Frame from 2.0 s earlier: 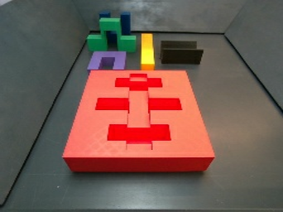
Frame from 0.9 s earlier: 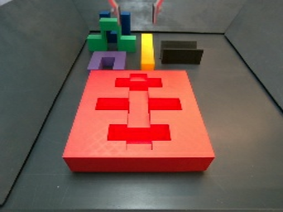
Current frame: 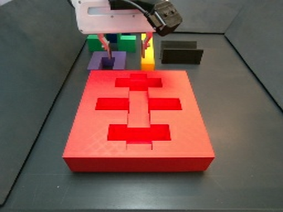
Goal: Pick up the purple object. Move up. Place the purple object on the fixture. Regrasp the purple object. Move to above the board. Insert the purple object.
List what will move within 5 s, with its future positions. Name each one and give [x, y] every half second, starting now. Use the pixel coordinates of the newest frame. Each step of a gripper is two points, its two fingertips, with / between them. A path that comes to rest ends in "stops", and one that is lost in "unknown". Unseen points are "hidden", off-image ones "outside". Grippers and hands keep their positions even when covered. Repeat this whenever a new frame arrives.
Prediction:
purple U-shaped block: [107, 63] [107, 63] [107, 63] [107, 63] [107, 63] [107, 63] [107, 62] [108, 62] [108, 60] [107, 50] [117, 41]
gripper: [142, 56]/[111, 58] [137, 66]/[107, 67] [135, 68]/[106, 68] [133, 71]/[104, 70] [130, 73]/[102, 71] [131, 73]/[103, 71] [125, 71]/[112, 71] [126, 71]/[113, 70] [127, 72]/[114, 71] [126, 58]/[112, 57] [134, 50]/[120, 50]

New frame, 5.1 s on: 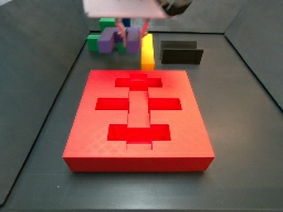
purple U-shaped block: [120, 39] [138, 25] [153, 15] [167, 15] [177, 15] [181, 15] [181, 21] [183, 27] [186, 33] [188, 39] [187, 42]
gripper: [138, 48]/[123, 47] [161, 29]/[145, 29] [178, 16]/[161, 16] [192, 13]/[175, 14] [201, 8]/[184, 10] [203, 6]/[188, 8] [203, 17]/[189, 17] [206, 23]/[192, 24] [208, 29]/[194, 30] [209, 35]/[196, 36] [205, 38]/[192, 39]

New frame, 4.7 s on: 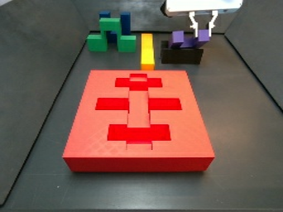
purple U-shaped block: [188, 41] [187, 42] [185, 44] stops
gripper: [209, 37]/[196, 38] [203, 38]/[190, 39] [205, 39]/[192, 40] [214, 38]/[185, 40] [222, 25]/[192, 26] [227, 22]/[195, 24] [229, 22]/[197, 23] [234, 19]/[201, 21] [230, 17]/[198, 18] [225, 22]/[194, 23] [217, 35]/[188, 34]

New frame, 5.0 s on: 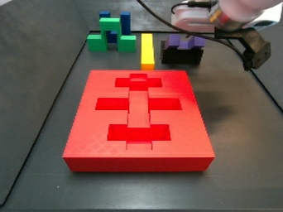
gripper: [217, 35]/[188, 34] [212, 43]/[184, 42] [211, 45]/[183, 45] [212, 44]/[185, 44] [212, 43]/[185, 42] [211, 44]/[184, 43] [204, 43]/[192, 42] [203, 42]/[191, 42] [205, 43]/[193, 43] [210, 33]/[197, 33] outside

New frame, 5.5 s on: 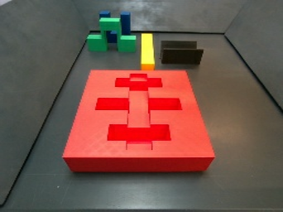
purple U-shaped block: hidden hidden hidden hidden hidden [137, 27] [141, 69] [143, 95] [144, 106] [140, 110] [139, 110]
gripper: outside outside outside outside outside [185, 20]/[153, 18] [185, 63]/[155, 62] [184, 89]/[156, 88] [182, 101]/[155, 100] [178, 105]/[152, 103] [176, 104]/[151, 103]

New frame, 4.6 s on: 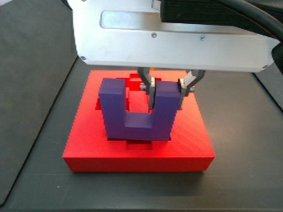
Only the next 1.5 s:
purple U-shaped block: [139, 110] [139, 110] [142, 114] [140, 119]
gripper: [177, 105]/[151, 104] [177, 104]/[151, 103] [178, 108]/[153, 107] [174, 115]/[150, 114]

